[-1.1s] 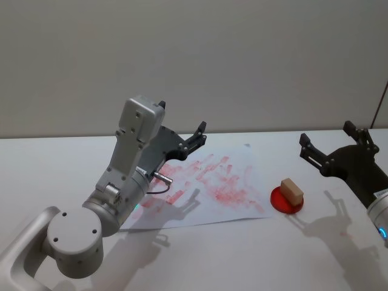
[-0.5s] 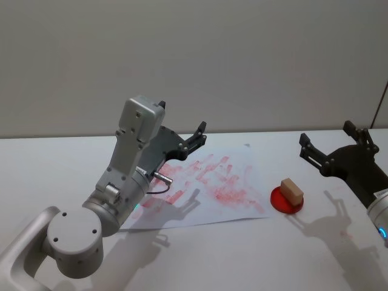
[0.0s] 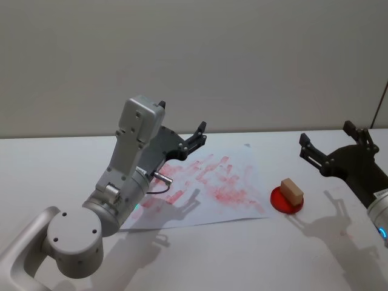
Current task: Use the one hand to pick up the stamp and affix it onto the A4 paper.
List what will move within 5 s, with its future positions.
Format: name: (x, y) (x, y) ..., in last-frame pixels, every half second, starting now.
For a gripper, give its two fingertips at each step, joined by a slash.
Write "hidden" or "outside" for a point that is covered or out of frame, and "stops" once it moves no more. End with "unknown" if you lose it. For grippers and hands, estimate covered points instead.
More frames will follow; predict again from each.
wooden stamp: (292, 192) (292, 192) (292, 192) (292, 192) (292, 192) (292, 192) (290, 192) (288, 193) (277, 187) (253, 174) (229, 160)
robot's right gripper: (303, 139)/(344, 126) (303, 139)/(344, 127) (308, 155)/(349, 143) (302, 181)/(340, 169) (287, 191)/(321, 178) (272, 195)/(304, 180) (270, 195)/(296, 182) (277, 191)/(287, 187) (276, 185)/(283, 182) (249, 159)/(256, 154) (219, 160)/(225, 155)

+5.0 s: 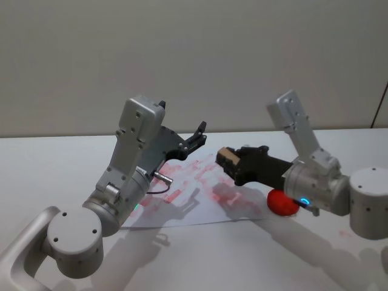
wooden stamp: (229, 160) (219, 185) (217, 197) (217, 198) (226, 164) (265, 155) (289, 173) (290, 181) (286, 187) (284, 192) (286, 193)
robot's right gripper: (219, 160)/(225, 155) (212, 187)/(217, 182) (211, 200)/(216, 195) (211, 199)/(216, 194) (218, 162)/(224, 157) (259, 155)/(266, 150) (280, 171)/(287, 168) (283, 181)/(290, 177) (276, 187)/(283, 183) (277, 191)/(284, 187) (275, 195)/(287, 188)

